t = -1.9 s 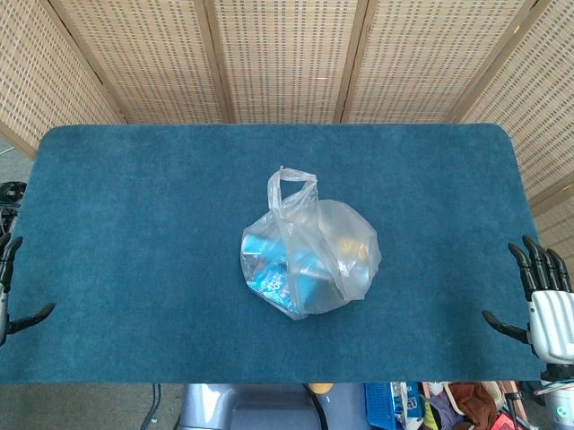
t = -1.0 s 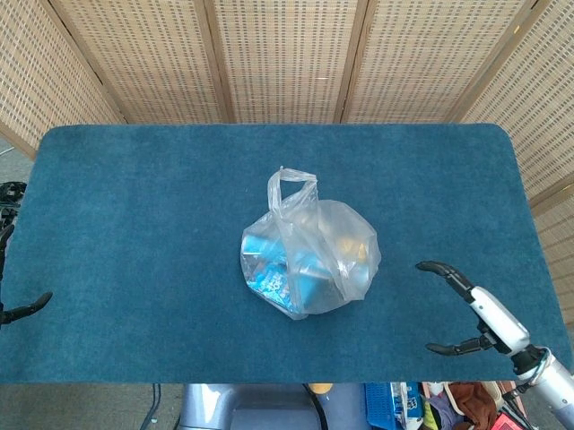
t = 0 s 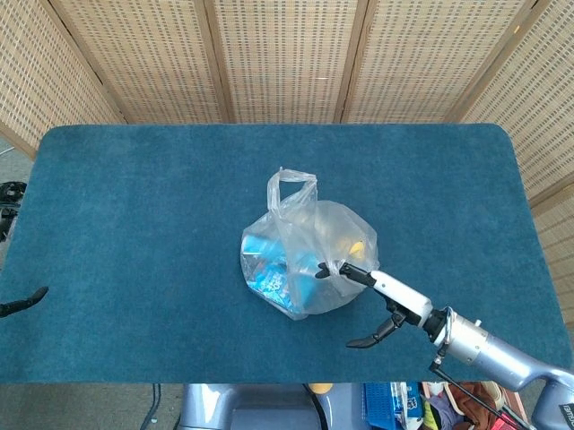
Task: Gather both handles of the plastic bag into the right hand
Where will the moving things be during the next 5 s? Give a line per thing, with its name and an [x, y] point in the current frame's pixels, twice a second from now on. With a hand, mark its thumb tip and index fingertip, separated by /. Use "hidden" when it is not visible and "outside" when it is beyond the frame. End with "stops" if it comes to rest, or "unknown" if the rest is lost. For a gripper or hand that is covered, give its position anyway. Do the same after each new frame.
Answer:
left robot hand: [48, 288]/[9, 218] [46, 286]/[7, 217] [47, 284]/[8, 215] [50, 279]/[13, 212] [70, 255]/[40, 187] [133, 214]/[121, 142] [214, 198]/[222, 129] [270, 199]/[291, 140] [297, 194]/[319, 150] [300, 179]/[313, 159] [274, 176]/[277, 170]
right robot hand: [347, 345]/[316, 276] [319, 332]/[292, 289] [301, 322]/[281, 298] [301, 315]/[293, 300] [307, 308]/[310, 300] [317, 304]/[321, 296] [327, 292]/[330, 285] [335, 277]/[337, 273] [341, 276]/[341, 272] [339, 284]/[338, 280] [335, 289]/[334, 285]

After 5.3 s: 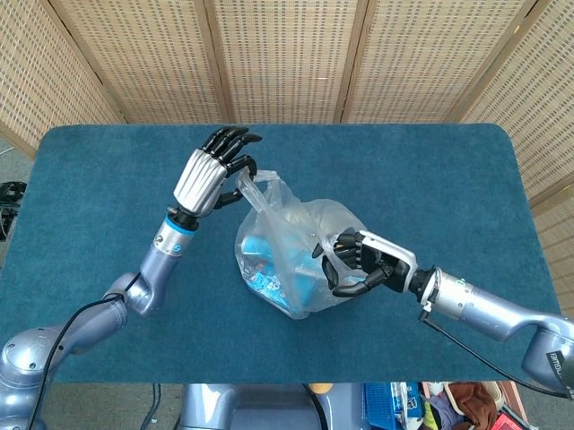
left robot hand: [250, 182]/[254, 174] [232, 182]/[242, 149] [238, 180]/[235, 123] [251, 184]/[256, 127] [266, 186]/[276, 128] [280, 180]/[292, 127] [293, 175]/[307, 126] [304, 173]/[319, 123] [310, 171]/[327, 121] [313, 168]/[330, 115] [315, 176]/[329, 112]
right robot hand: [333, 292]/[333, 288] [326, 297]/[327, 292] [326, 270]/[322, 264] [312, 250]/[305, 225] [298, 239]/[289, 204] [289, 237]/[280, 203] [284, 238]/[274, 207] [282, 241]/[270, 212] [278, 241]/[266, 210] [274, 248]/[261, 216] [278, 248]/[264, 216]

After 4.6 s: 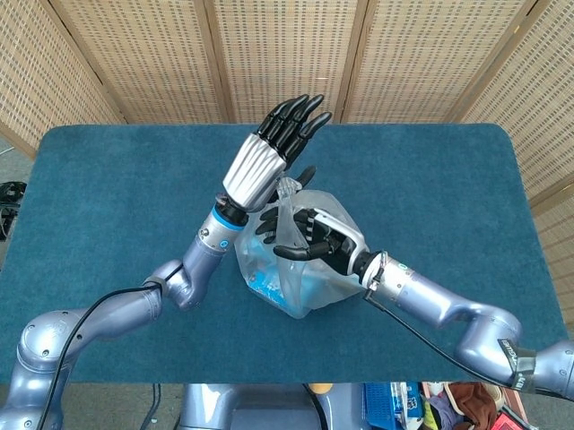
left robot hand: [314, 167]/[331, 114] [315, 178]/[328, 111] [303, 183]/[320, 109] [289, 187]/[312, 111] [269, 190]/[294, 110] [267, 191]/[292, 112] [262, 191]/[282, 113] [257, 195]/[273, 116] [251, 205]/[264, 123] [209, 195]/[219, 113] [155, 190]/[154, 109]
right robot hand: [274, 250]/[260, 218] [279, 247]/[265, 215] [290, 246]/[274, 216] [294, 249]/[277, 218] [291, 245]/[275, 215] [291, 233]/[276, 204] [291, 228]/[275, 196] [293, 223]/[274, 189] [298, 221]/[281, 187] [300, 220]/[284, 187] [292, 221]/[276, 187]

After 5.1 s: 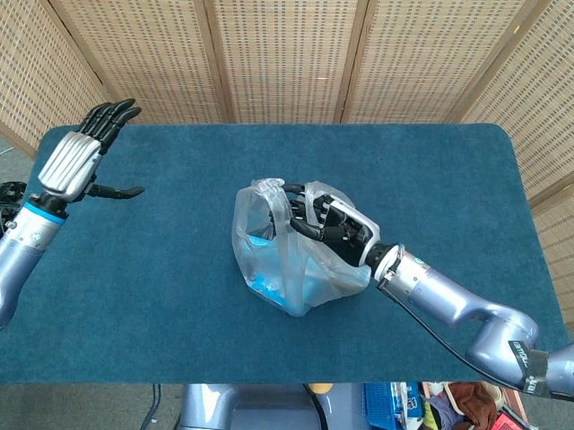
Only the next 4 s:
left robot hand: [143, 189]/[141, 109] [91, 215]/[67, 143] [55, 237]/[15, 171] [57, 240]/[15, 176] [57, 240]/[17, 177] [58, 240]/[18, 178] [60, 243]/[23, 180] [62, 246]/[27, 183] [63, 248]/[29, 185]
right robot hand: [291, 221]/[274, 187] [279, 230]/[264, 195] [266, 237]/[254, 203] [253, 261]/[240, 226] [245, 269]/[234, 238] [249, 254]/[244, 238] [257, 237]/[255, 229] [264, 211]/[262, 203] [268, 192]/[265, 183]

